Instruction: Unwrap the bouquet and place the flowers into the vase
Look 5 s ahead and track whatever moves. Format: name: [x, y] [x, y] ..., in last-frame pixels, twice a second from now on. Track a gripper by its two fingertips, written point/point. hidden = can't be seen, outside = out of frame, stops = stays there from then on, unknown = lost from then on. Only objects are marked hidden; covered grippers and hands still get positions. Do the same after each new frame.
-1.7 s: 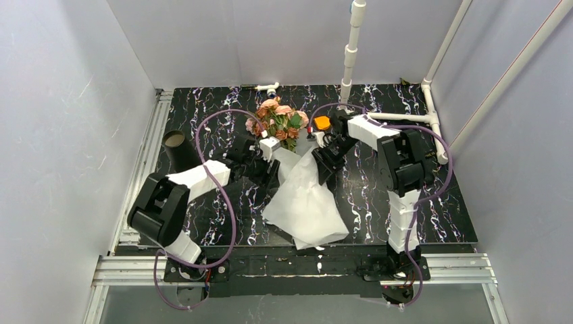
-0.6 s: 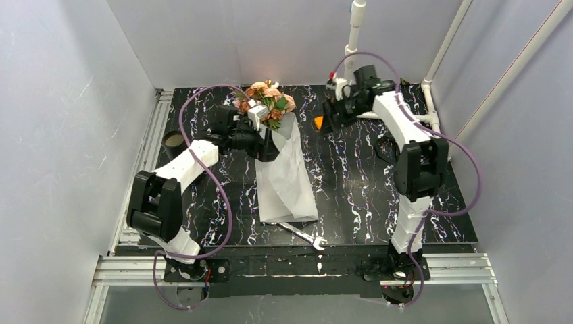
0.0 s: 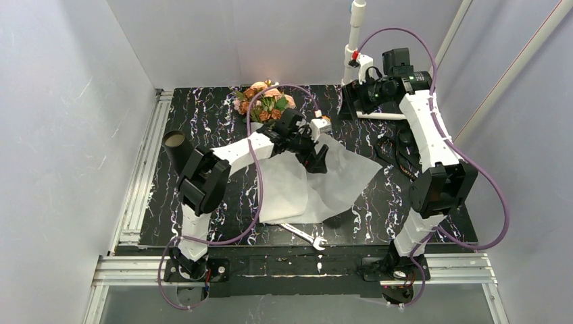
translucent white wrapping paper: [312, 177] [312, 176] [312, 175] [305, 174] [297, 173] [292, 172] [294, 171] [296, 171] [296, 171] [296, 171] [296, 180]
left gripper: [318, 173]/[327, 168] [298, 157]/[306, 152] [278, 141]/[284, 135] [266, 150]/[276, 140] [255, 161]/[269, 145] [249, 173]/[266, 154] [262, 184]/[275, 172] [274, 195]/[285, 190] [273, 194]/[283, 190] [261, 182]/[273, 175] [248, 197]/[264, 184]
right gripper: [341, 118]/[343, 104] [334, 133]/[332, 118] [326, 148]/[321, 132] [329, 146]/[324, 132] [332, 142]/[327, 131] [333, 139]/[328, 131] [329, 138]/[323, 131] [324, 137]/[318, 131] [329, 154]/[317, 146] [341, 187]/[321, 173] [354, 206]/[330, 194]

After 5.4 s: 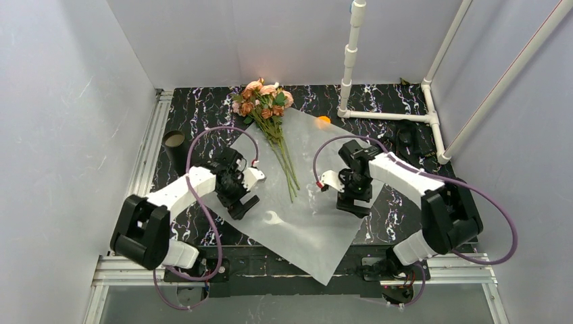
rust-orange rose stem: [269, 132] [269, 132] [269, 132] [269, 132] [269, 128] [269, 123] [267, 89] [249, 64] [226, 77] [156, 75] [108, 60]
left gripper: [237, 218]/[259, 199] [239, 198]/[254, 184] [240, 182]/[252, 166] [241, 167]/[248, 151] [240, 162]/[248, 147] [241, 149]/[249, 136] [244, 135]/[253, 121] [235, 94]/[252, 83] [235, 91]/[242, 86] [167, 80]/[173, 73] [124, 83]/[128, 75]
right gripper: [364, 217]/[338, 207] [348, 173]/[323, 156] [314, 155]/[297, 140] [285, 148]/[275, 137] [281, 147]/[276, 142] [280, 136]/[275, 133] [282, 115]/[278, 111] [268, 102]/[265, 99] [252, 121]/[248, 118] [259, 141]/[239, 132] [260, 146]/[238, 137]

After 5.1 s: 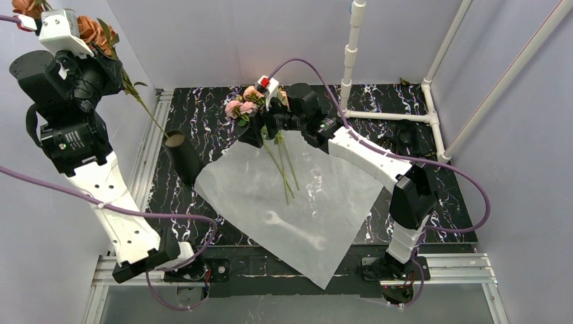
rust-orange rose stem: [101, 58] [118, 70] [117, 62] [121, 64] [139, 83] [163, 104] stops
left gripper: [118, 84]/[123, 76] [130, 83]/[135, 75] [129, 71]/[134, 63] [133, 75]/[138, 67] [148, 96]/[154, 87] [158, 113]/[172, 104] [153, 119]/[169, 108] [150, 120]/[166, 106] [149, 120]/[166, 106] [149, 120]/[166, 106] [156, 115]/[172, 97]
right gripper: [260, 147]/[238, 138] [260, 147]/[240, 139] [261, 149]/[241, 141] [261, 149]/[242, 141] [263, 149]/[244, 142] [269, 150]/[253, 143] [278, 147]/[265, 140] [291, 140]/[282, 130] [287, 139]/[279, 132] [286, 143]/[279, 138] [282, 136]/[278, 133]

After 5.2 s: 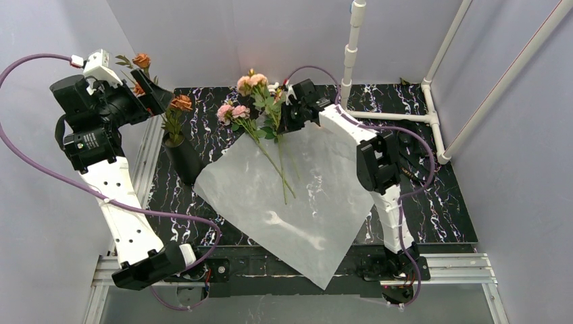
peach rose stem: [269, 118] [265, 56] [223, 67] [210, 82] [156, 95] [99, 81] [78, 66] [98, 75] [123, 94] [132, 106] [136, 102]
left gripper: [158, 113]/[175, 94] [179, 95]/[201, 77] [197, 87]/[222, 70] [202, 78]/[210, 71] [156, 104]/[162, 94] [117, 107]/[121, 97] [101, 95]/[105, 87] [112, 98]/[117, 91] [130, 116]/[138, 107] [137, 131]/[151, 119] [138, 134]/[154, 123]
right gripper: [281, 133]/[278, 131] [273, 91]/[270, 87] [249, 111]/[245, 108] [248, 135]/[242, 130] [263, 152]/[242, 143] [269, 160]/[245, 150] [270, 161]/[247, 151] [271, 160]/[250, 150] [272, 157]/[254, 149] [274, 153]/[259, 146] [277, 146]/[266, 138]

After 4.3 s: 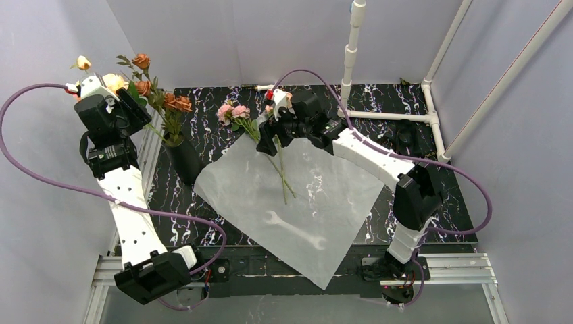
peach rose stem: [131, 107] [135, 103] [139, 100] stops
peach and cream rose stem: [279, 139] [279, 139] [279, 139] [279, 138] [280, 136] [269, 110] [230, 92] [190, 117] [166, 106] [126, 77] [119, 76]
left gripper: [137, 130]/[150, 118] [138, 133]/[153, 122] [139, 137]/[155, 126] [139, 139]/[156, 129] [146, 140]/[162, 130] [161, 139]/[178, 120] [174, 133]/[194, 104] [175, 123]/[191, 102] [162, 106]/[171, 93] [131, 90]/[137, 74] [121, 90]/[125, 75]
right gripper: [273, 155]/[257, 149] [276, 148]/[264, 141] [279, 141]/[270, 133] [282, 141]/[275, 137] [283, 141]/[278, 138] [273, 120]/[269, 116] [240, 111]/[236, 107] [215, 146]/[205, 139] [229, 155]/[209, 142] [244, 152]/[224, 137] [250, 147]/[232, 133]

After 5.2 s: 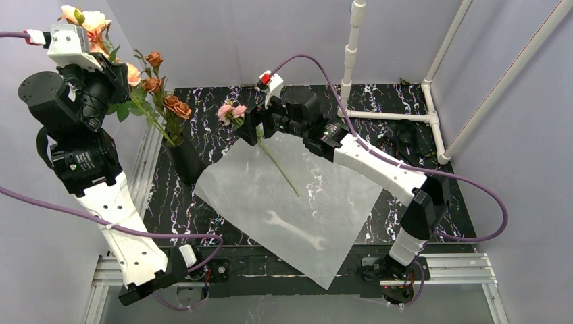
peach and cream rose stem: [124, 81] [137, 96] [148, 107] stops
pink rose stem: [256, 143] [256, 143] [256, 143] [256, 143] [256, 143] [256, 143] [255, 138] [249, 102] [239, 94] [232, 95] [228, 95]
left gripper: [124, 91]/[128, 78] [137, 102]/[142, 89] [147, 121]/[160, 107] [145, 119]/[162, 109] [142, 127]/[158, 118] [162, 153]/[178, 144] [177, 160]/[195, 138] [177, 143]/[197, 116] [179, 112]/[202, 89] [191, 107]/[215, 87] [198, 104]/[221, 86]
right gripper: [252, 146]/[235, 132] [259, 144]/[242, 132] [276, 141]/[262, 135] [283, 149]/[269, 148] [277, 149]/[266, 146] [273, 156]/[267, 153] [272, 150]/[268, 148] [271, 131]/[267, 128] [268, 135]/[263, 132] [261, 142]/[257, 138] [258, 146]/[254, 141]

